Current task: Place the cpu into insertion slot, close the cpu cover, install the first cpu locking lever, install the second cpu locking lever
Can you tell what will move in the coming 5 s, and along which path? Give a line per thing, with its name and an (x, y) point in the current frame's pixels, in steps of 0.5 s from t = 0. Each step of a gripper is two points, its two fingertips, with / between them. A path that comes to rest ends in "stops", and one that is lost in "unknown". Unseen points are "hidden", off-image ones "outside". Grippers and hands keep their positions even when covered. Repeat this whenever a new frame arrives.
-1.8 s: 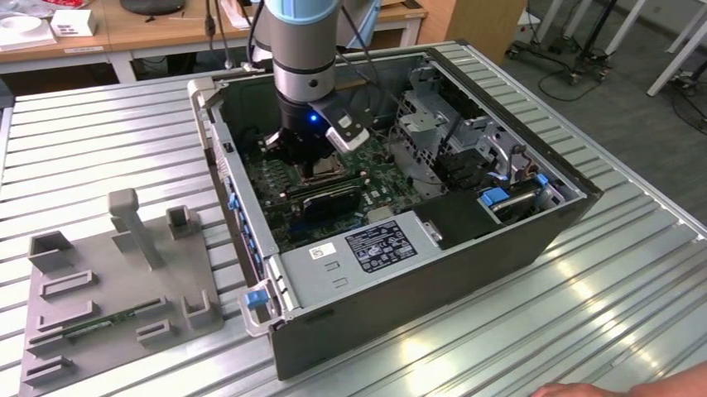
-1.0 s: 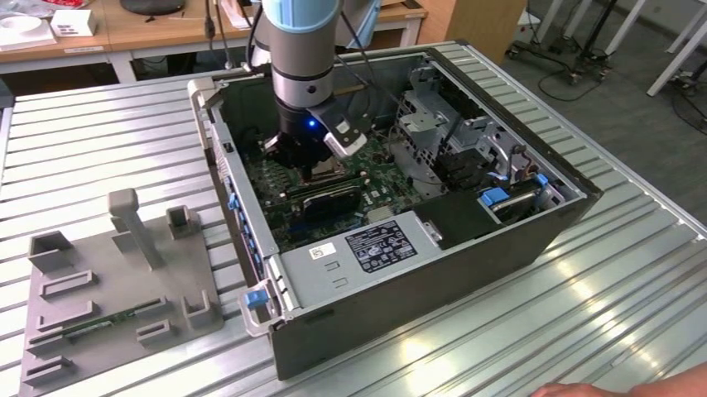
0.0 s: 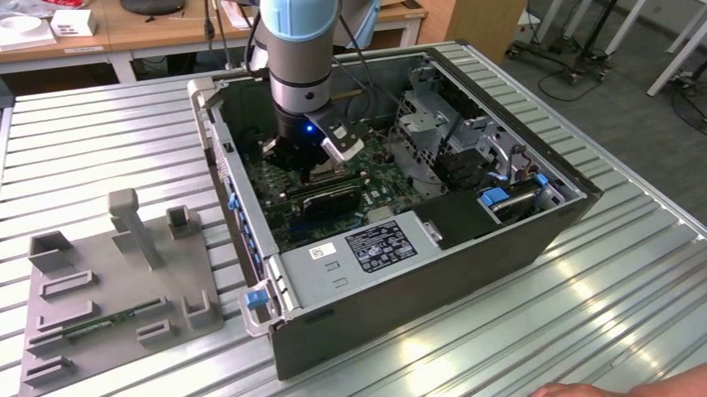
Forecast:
gripper: (307, 182)/(307, 182) (307, 182)/(306, 182) (306, 182)/(306, 182) (306, 183)/(306, 183) (307, 183)/(306, 184) (307, 184)/(306, 184) (307, 181)/(306, 181) (307, 177)/(306, 177) (307, 172)/(306, 172) stops

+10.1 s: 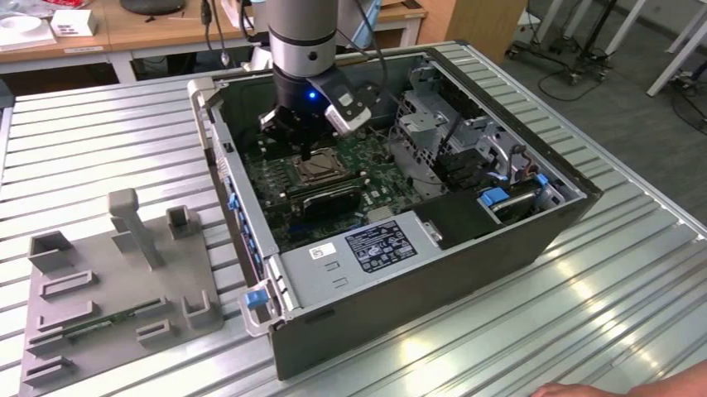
gripper: (307, 161)/(307, 161) (310, 160)/(309, 160) (313, 159)/(312, 159) (316, 159)/(316, 159) (319, 158)/(319, 158) (322, 157)/(322, 157) stops

